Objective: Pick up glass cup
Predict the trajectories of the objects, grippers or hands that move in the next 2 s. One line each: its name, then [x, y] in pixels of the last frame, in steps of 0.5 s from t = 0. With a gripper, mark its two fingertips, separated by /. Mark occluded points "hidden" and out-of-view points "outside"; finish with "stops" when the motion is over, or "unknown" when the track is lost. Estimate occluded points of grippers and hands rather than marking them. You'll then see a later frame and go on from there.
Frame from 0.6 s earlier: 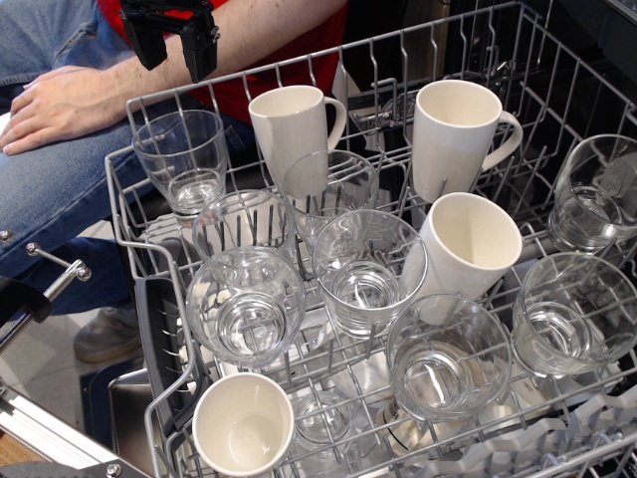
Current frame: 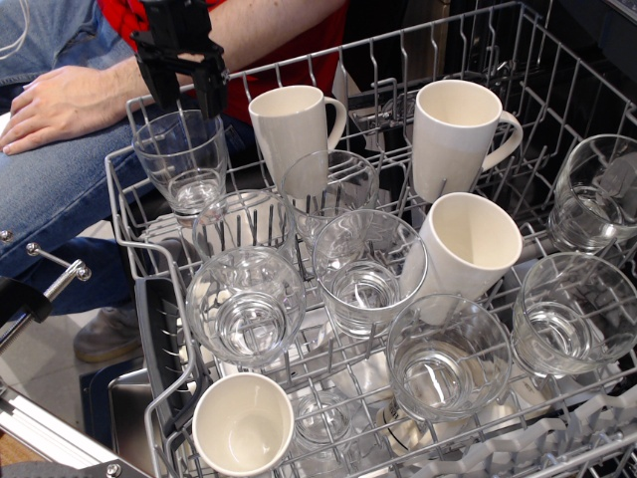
black robot gripper: [166, 107]/[212, 117] [177, 121]/[218, 138] [178, 152]/[218, 173] [193, 162]/[216, 175] [207, 171]/[214, 176]

